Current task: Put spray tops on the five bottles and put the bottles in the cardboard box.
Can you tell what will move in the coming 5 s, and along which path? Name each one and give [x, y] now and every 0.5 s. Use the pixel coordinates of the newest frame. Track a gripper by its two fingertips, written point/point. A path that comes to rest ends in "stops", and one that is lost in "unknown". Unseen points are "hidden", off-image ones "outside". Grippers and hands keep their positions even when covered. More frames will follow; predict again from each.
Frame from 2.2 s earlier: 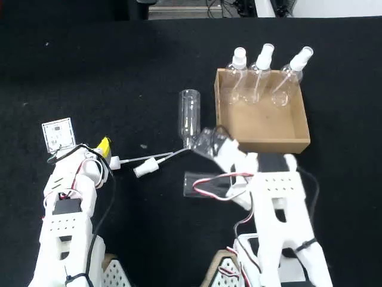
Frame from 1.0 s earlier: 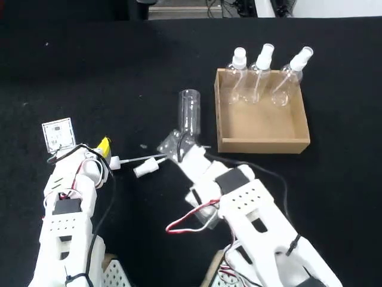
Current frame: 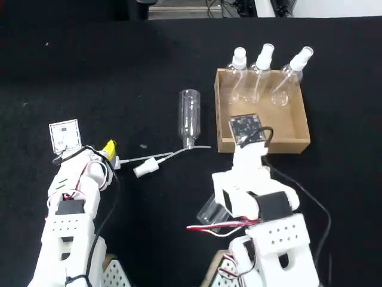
clear plastic bottle: [225, 199] [229, 201] [231, 203] [227, 201] [227, 201] [227, 201] [227, 201] [225, 203] [215, 206] [203, 211] [201, 214]
right gripper: [222, 183]/[249, 181] [222, 188]/[249, 185] [222, 191]/[249, 189] [221, 191]/[248, 188] [213, 196]/[240, 190] [205, 199]/[231, 191] [204, 200]/[231, 192] [210, 200]/[237, 194] [199, 206]/[226, 198] [190, 211]/[216, 201] [190, 214]/[213, 200]

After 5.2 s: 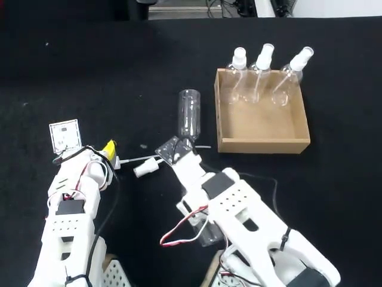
clear plastic bottle: [201, 215] [204, 205] [220, 205] [222, 204] [222, 203] [227, 201] [232, 199] [231, 196] [230, 196] [216, 174] [207, 162]
left gripper: [97, 149]/[113, 141] [97, 149]/[113, 141] [97, 149]/[113, 141] [99, 151]/[116, 144] [100, 154]/[116, 148] [99, 152]/[116, 146] [103, 152]/[120, 146] [105, 149]/[122, 143] [105, 150]/[122, 145] [106, 154]/[122, 149] [106, 163]/[121, 159]
right gripper: [190, 215]/[212, 200] [195, 207]/[215, 191] [211, 212]/[226, 193] [213, 211]/[229, 192] [214, 211]/[231, 192] [222, 212]/[236, 191] [227, 210]/[240, 189] [224, 207]/[240, 187] [222, 206]/[239, 187] [206, 181]/[226, 164] [193, 163]/[217, 150]

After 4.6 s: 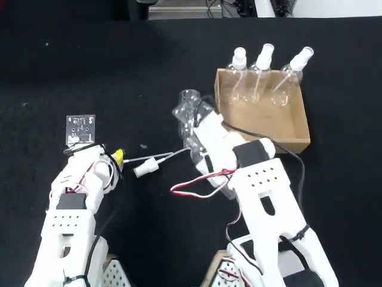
clear plastic bottle: [213, 168] [205, 160] stops
white spray top with tube: [129, 160] [129, 160] [126, 157] [120, 149] [121, 151] [120, 150] [115, 153] [115, 153] [106, 152] [99, 154] [102, 165]
left gripper: [106, 155]/[122, 150] [106, 165]/[121, 161] [102, 164]/[114, 154] [93, 160]/[101, 148] [99, 164]/[109, 151] [97, 164]/[110, 155] [88, 150]/[95, 138] [84, 163]/[101, 145] [86, 156]/[101, 142] [87, 151]/[104, 143] [87, 154]/[114, 155]
right gripper: [202, 175]/[223, 158] [191, 160]/[215, 148] stops

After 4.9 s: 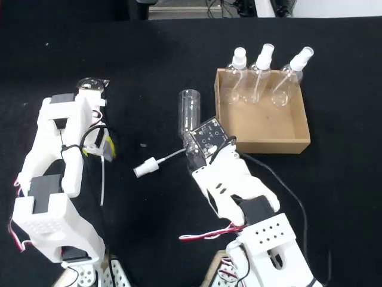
white spray top with tube: [102, 166] [101, 162] [99, 156] [96, 127] [127, 103] [149, 93] [170, 83] [188, 76] [189, 81] [185, 80] [182, 84]
left gripper: [87, 156]/[114, 158] [86, 144]/[116, 144] [91, 143]/[114, 144] [96, 116]/[108, 116] [131, 73]/[144, 71] [148, 65]/[164, 64] [165, 58]/[184, 57] [179, 53]/[200, 52] [181, 59]/[202, 60] [176, 58]/[198, 58] [172, 61]/[194, 60]

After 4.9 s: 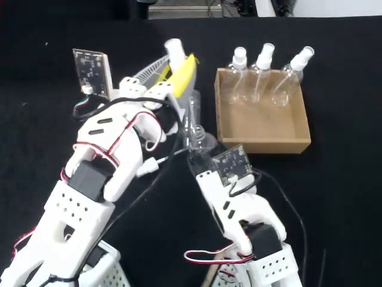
clear plastic bottle: [205, 158] [205, 158] [205, 158] [210, 155] [273, 143] [349, 121] hidden hidden hidden hidden hidden
white spray top with tube: [181, 78] [188, 106] [195, 129] [203, 131] [278, 117] [333, 106] hidden hidden hidden hidden hidden
left gripper: [171, 55]/[193, 54] [177, 83]/[197, 83] [174, 99]/[208, 102] [114, 108]/[148, 103] [116, 127]/[148, 123] [131, 140]/[162, 139] [134, 141]/[166, 142] [135, 141]/[167, 143] [135, 139]/[167, 142] stops
right gripper: [189, 157]/[218, 145] [189, 157]/[218, 145] [189, 157]/[218, 145] [192, 151]/[223, 139] [254, 127]/[295, 128] [336, 102]/[365, 115] [378, 109]/[381, 127] [381, 126]/[381, 145] outside outside outside

